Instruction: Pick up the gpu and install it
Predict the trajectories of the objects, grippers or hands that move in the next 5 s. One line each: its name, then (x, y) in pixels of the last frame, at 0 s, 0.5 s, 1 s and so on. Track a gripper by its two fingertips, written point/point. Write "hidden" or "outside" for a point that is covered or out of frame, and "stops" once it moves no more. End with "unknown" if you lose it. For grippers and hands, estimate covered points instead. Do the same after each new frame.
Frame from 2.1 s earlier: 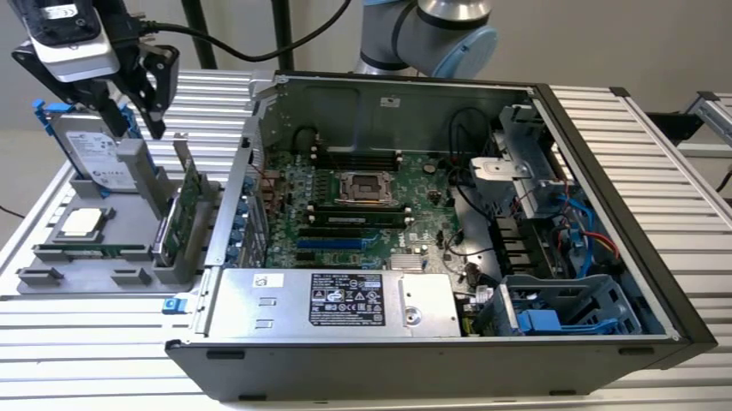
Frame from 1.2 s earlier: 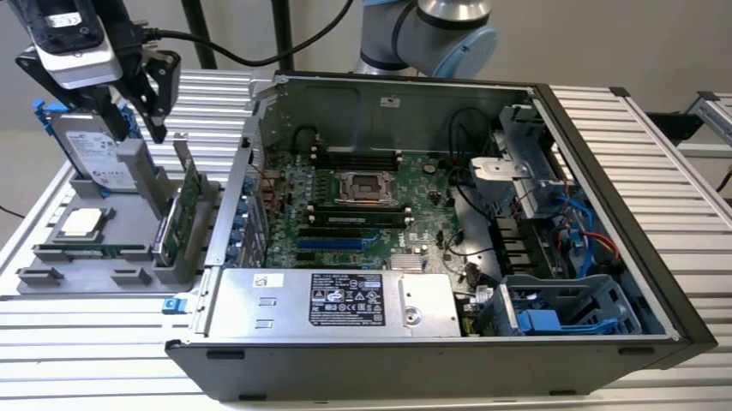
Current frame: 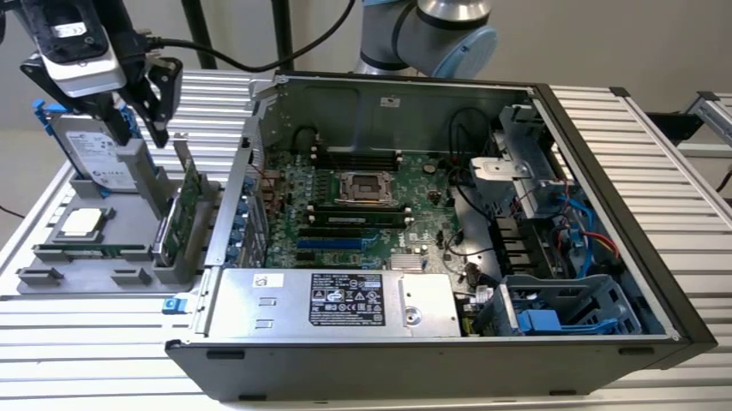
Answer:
gripper: (178, 137)/(99, 133) (179, 139)/(101, 135) (180, 141)/(102, 137) (181, 143)/(103, 139) (181, 145)/(104, 141) (182, 147)/(105, 143) (183, 149)/(107, 145) (184, 151)/(108, 148) (185, 154)/(109, 151) (186, 157)/(111, 153) (187, 159)/(112, 156)

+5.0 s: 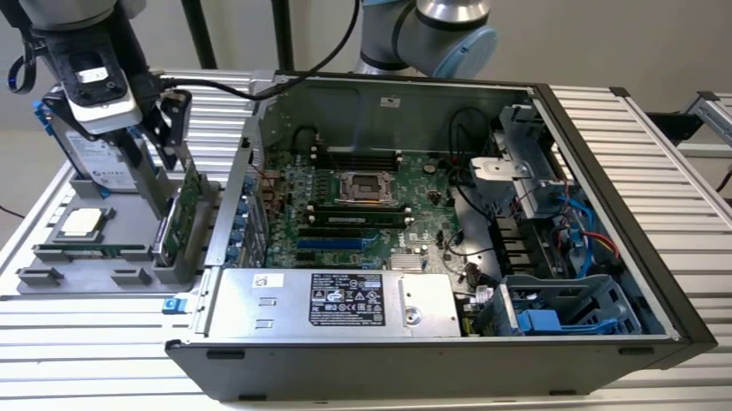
gripper: (187, 159)/(112, 156) (187, 162)/(113, 159) (188, 165)/(114, 162) (189, 168)/(116, 165) (189, 171)/(116, 168) (190, 174)/(118, 171) (191, 178)/(119, 175) (192, 181)/(120, 178) (194, 184)/(123, 181) stops

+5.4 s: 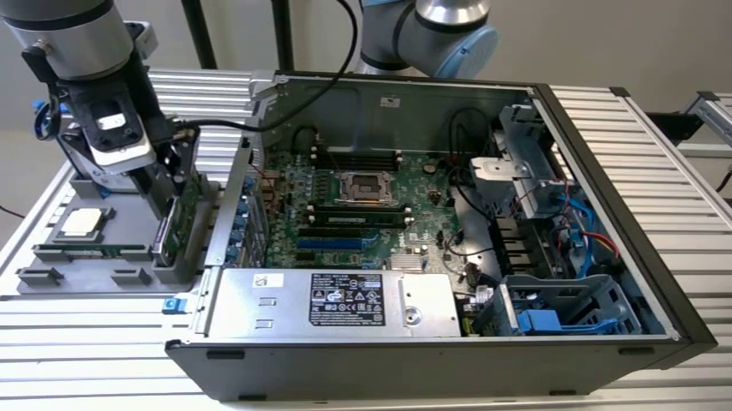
gripper: (194, 187)/(124, 184) (195, 189)/(125, 186) (196, 191)/(126, 188) (196, 192)/(127, 189) (197, 193)/(128, 190) (197, 194)/(128, 191) (197, 194)/(129, 192) (198, 195)/(129, 192) stops

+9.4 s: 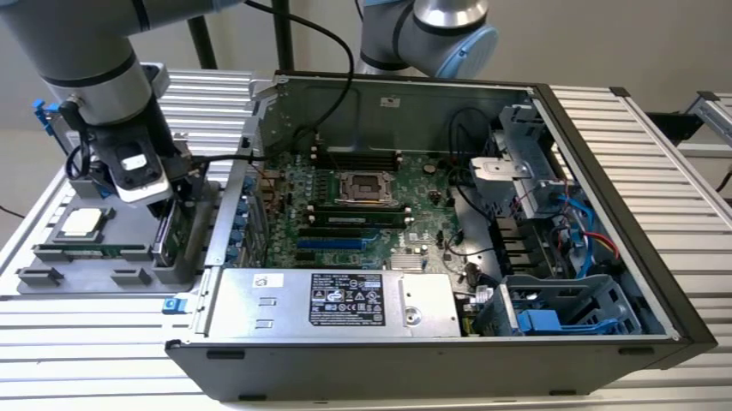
gripper: (204, 210)/(138, 208) (204, 211)/(139, 209) (204, 211)/(139, 209) (204, 211)/(139, 209) (186, 214)/(161, 213) (175, 216)/(175, 216) stops

